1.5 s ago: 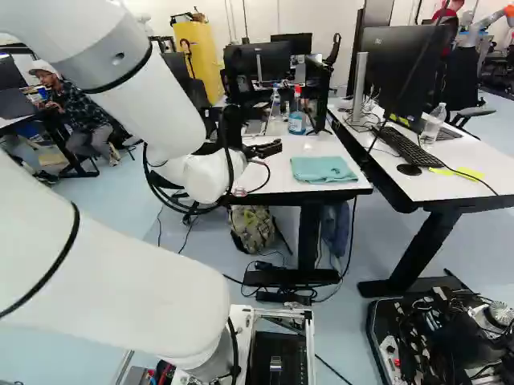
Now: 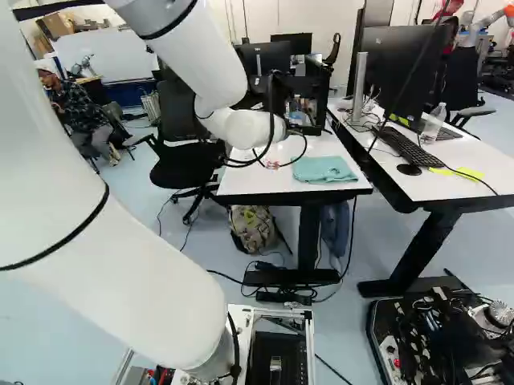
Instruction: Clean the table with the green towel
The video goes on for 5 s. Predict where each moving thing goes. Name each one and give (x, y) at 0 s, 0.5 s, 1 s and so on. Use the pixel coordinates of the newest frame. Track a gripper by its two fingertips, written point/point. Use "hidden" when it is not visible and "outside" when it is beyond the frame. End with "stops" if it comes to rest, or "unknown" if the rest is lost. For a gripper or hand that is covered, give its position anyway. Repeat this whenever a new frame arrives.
robot's right gripper: (283, 133)/(318, 137) (291, 138)/(326, 143) (294, 144)/(328, 149) (295, 148)/(329, 154) (298, 151)/(331, 157) (304, 156)/(336, 163) (307, 163)/(338, 171) (307, 164)/(338, 172) (318, 169)/(327, 172) (322, 169)/(323, 169) (323, 161)/(324, 161)

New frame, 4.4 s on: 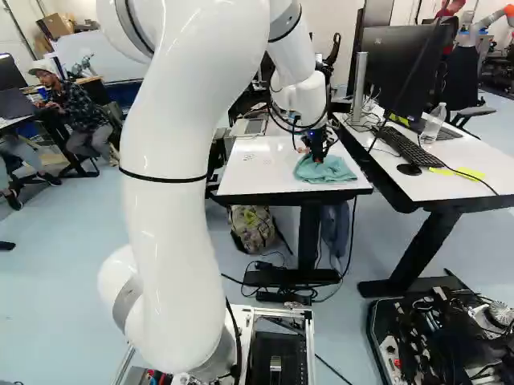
green towel: (324, 168) (322, 166) (319, 163) (307, 158) (295, 157) (282, 155) (274, 154) (271, 157) (272, 162) stops
robot's right gripper: (322, 170)/(323, 170) (323, 163)/(324, 163) (323, 155)/(324, 155) (312, 147)/(313, 147) (298, 146)/(299, 146) (285, 146)/(286, 146) (274, 143)/(276, 143) (275, 147)/(276, 147) (275, 155)/(276, 155) (275, 163)/(276, 163) (275, 164)/(276, 164)

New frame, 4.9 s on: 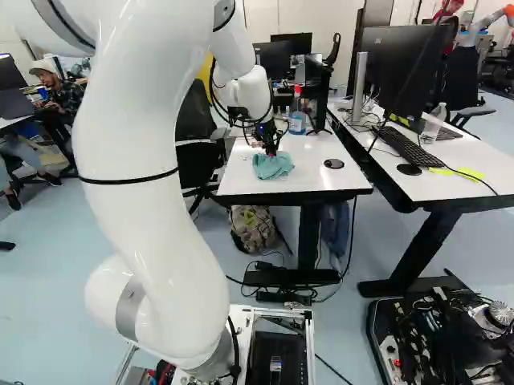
green towel: (272, 165) (272, 167) (272, 169) (272, 169) (269, 168) (263, 164) (257, 160) (255, 160) (253, 159) (257, 162) (263, 163)
robot's right gripper: (275, 163)/(276, 164) (274, 167)/(275, 167) (273, 171)/(274, 171) (273, 171)/(274, 171) (269, 169)/(270, 169) (262, 165)/(263, 165) (256, 160)/(257, 160) (250, 156)/(251, 156) (249, 159)/(250, 159) (253, 164)/(254, 164) (264, 166)/(265, 166)

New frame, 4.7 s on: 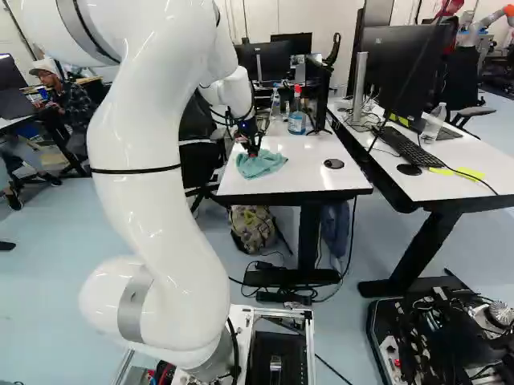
green towel: (259, 164) (265, 163) (271, 163) (264, 159) (257, 155) (251, 155) (247, 158) (250, 163) (255, 167) (263, 172) (267, 175)
robot's right gripper: (257, 165)/(258, 165) (268, 167)/(269, 167) (269, 162)/(270, 162) (261, 158)/(262, 158) (253, 154)/(254, 154) (245, 155)/(246, 155) (242, 160)/(243, 160) (242, 166)/(243, 165) (250, 170)/(251, 170) (259, 173)/(260, 173) (264, 172)/(265, 172)

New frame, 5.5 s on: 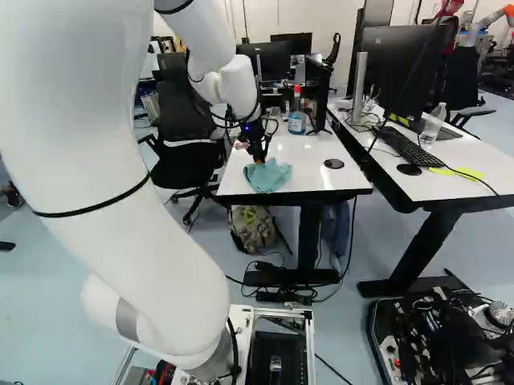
green towel: (267, 175) (262, 170) (256, 162) (252, 155) (250, 150) (252, 148) (252, 151) stops
robot's right gripper: (264, 171)/(265, 172) (261, 161)/(262, 161) (256, 151)/(257, 151) (251, 145)/(252, 145) (249, 141)/(250, 141) (254, 140)/(255, 140) (255, 147)/(256, 147) (255, 154)/(256, 154) stops

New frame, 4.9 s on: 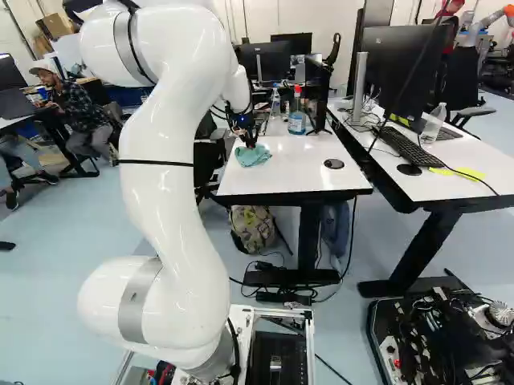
green towel: (252, 155) (248, 154) (246, 152) (246, 150) (254, 153) (262, 156) (266, 160) (268, 163) (268, 162) (267, 166) (263, 170)
robot's right gripper: (255, 157)/(256, 157) (250, 156)/(251, 156) (243, 153)/(244, 153) (250, 151)/(251, 151) (259, 153)/(260, 153) (265, 157)/(266, 157) (269, 163)/(270, 163) (272, 162)/(273, 162) (271, 157)/(272, 157) (269, 159)/(270, 159) (264, 162)/(265, 162)

